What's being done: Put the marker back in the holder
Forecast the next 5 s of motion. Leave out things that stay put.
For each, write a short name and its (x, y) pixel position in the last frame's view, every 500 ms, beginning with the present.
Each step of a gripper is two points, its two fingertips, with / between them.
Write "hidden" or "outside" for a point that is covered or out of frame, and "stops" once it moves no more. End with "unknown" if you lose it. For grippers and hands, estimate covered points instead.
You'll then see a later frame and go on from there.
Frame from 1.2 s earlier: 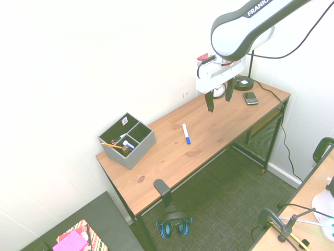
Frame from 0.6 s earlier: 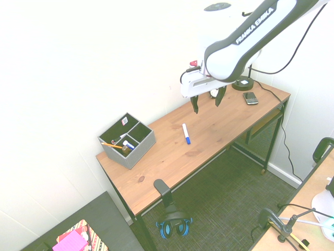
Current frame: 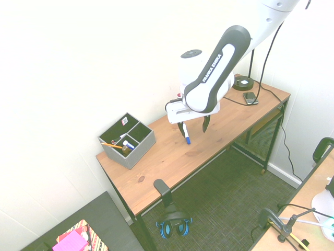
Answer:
white marker with blue cap: (186, 134) (186, 134) (186, 134) (183, 134) (169, 132) (155, 131) (144, 131) (141, 135) (141, 137) (144, 140) (144, 140)
robot gripper: (185, 138)/(204, 133) (185, 139)/(200, 135) (184, 141)/(195, 138) (181, 141)/(189, 140) (167, 137)/(174, 137) (153, 134)/(158, 134) (141, 133)/(146, 134) (137, 138)/(142, 139) (135, 138)/(141, 139) (136, 131)/(148, 133) (142, 120)/(161, 121)

